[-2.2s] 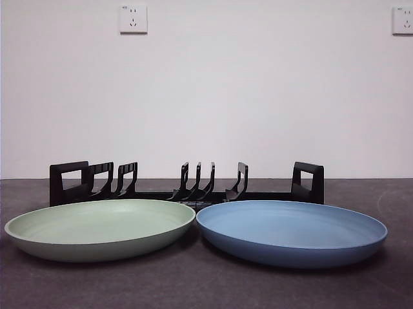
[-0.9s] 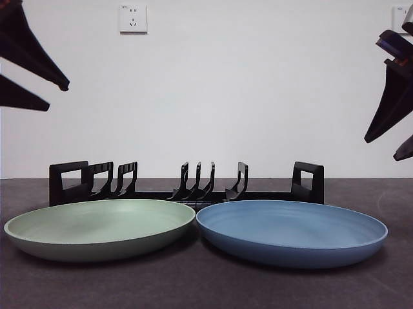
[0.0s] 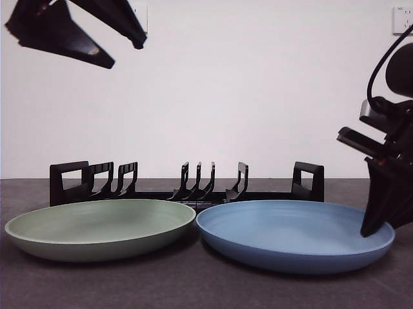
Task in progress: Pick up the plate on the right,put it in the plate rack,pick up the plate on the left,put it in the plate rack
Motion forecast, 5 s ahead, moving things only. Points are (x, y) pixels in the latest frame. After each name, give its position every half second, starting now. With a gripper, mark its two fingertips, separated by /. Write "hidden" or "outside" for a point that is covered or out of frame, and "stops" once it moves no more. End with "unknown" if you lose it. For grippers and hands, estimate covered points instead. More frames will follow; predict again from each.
blue plate: (296, 236) (288, 156) (264, 135) (241, 124) (195, 92) (140, 61) (114, 89) (111, 125) (113, 143) (116, 144) (117, 145)
left gripper: (140, 45)/(112, 64) (182, 71)/(174, 80) (198, 103)/(194, 130) (212, 130)/(210, 146) (209, 83)/(205, 91) (147, 29)/(141, 30) (120, 55)/(115, 54) (119, 94)/(114, 93) (123, 107)/(107, 114) outside outside
right gripper: (364, 234)/(376, 236) (355, 149)/(365, 151) (342, 118)/(350, 132) (333, 88)/(344, 113) (331, 0)/(370, 19) (361, 0)/(394, 10) (359, 0)/(393, 12) (358, 0)/(393, 13) (353, 0)/(392, 17) (296, 29)/(333, 58) (224, 116)/(260, 146)

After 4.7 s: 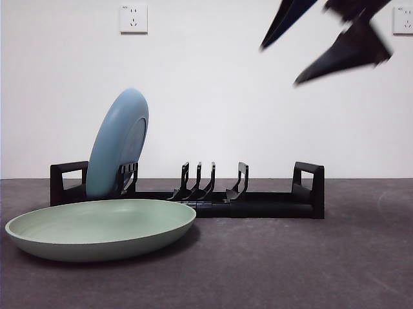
pale green plate: (100, 230) (100, 230) (101, 230) (106, 217) (136, 164) (202, 122) (213, 88) (227, 90) (236, 67) (234, 40) (232, 98)
left gripper: outside outside outside outside outside (164, 1)/(152, 9) (204, 68)/(197, 110) (233, 82)/(229, 104) (250, 40)/(244, 45) (246, 1)/(240, 1) (241, 57)/(235, 58)
right gripper: (262, 48)/(296, 84) (201, 160)/(237, 185) (181, 216)/(203, 228) (193, 216)/(201, 217) (222, 162)/(230, 163) (279, 121)/(287, 121) (293, 91)/(302, 95) (300, 26)/(326, 47) outside outside outside

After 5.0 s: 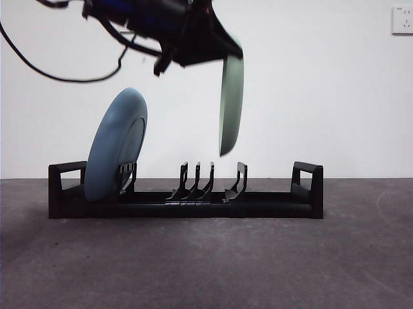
pale green plate: (232, 97) (232, 137) (238, 148) stops
left gripper: (241, 55)/(235, 56) (244, 99)/(237, 100) (247, 111)/(231, 119) (253, 19)/(244, 31) outside outside outside outside outside outside outside

